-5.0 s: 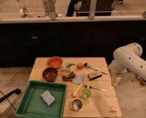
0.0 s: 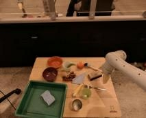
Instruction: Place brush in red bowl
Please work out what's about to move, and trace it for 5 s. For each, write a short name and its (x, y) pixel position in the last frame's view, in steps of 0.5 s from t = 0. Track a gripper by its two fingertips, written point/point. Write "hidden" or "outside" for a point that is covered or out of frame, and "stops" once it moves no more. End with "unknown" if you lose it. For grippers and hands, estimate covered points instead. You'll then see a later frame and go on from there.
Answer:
robot's right gripper: (104, 83)/(98, 69) (103, 83)/(97, 70) (103, 84)/(97, 71) (101, 79)/(97, 67) (100, 77)/(97, 65) (97, 74)/(95, 62) (95, 72)/(94, 60) (93, 71)/(94, 59) (92, 70)/(94, 60) (92, 70)/(93, 62) (92, 72)/(94, 64)

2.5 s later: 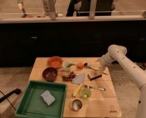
paint brush with wooden handle: (95, 69) (95, 69) (95, 69) (95, 69) (95, 69) (95, 69) (95, 69) (94, 68) (92, 67) (91, 66) (89, 65)
robot's right gripper: (97, 74)/(95, 62) (95, 72)/(94, 60) (93, 71)/(94, 59) (92, 70)/(94, 60) (92, 70)/(93, 62) (92, 72)/(94, 64) (94, 71)/(95, 67) (95, 69)/(95, 69) (97, 70)/(97, 69) (98, 67)/(98, 67) (98, 65)/(98, 64)

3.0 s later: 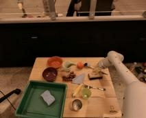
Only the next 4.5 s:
paint brush with wooden handle: (95, 69) (94, 68) (92, 67) (91, 66) (89, 65) (87, 64) (86, 63) (84, 61) (83, 60) (81, 59)
robot's right gripper: (94, 71)/(95, 67) (95, 69)/(95, 69) (97, 70)/(97, 69) (98, 67)/(98, 67) (98, 65)/(98, 64) (96, 64)/(96, 63) (93, 63)/(93, 62) (90, 63)/(90, 62) (84, 62)/(84, 61) (81, 61)/(81, 60)

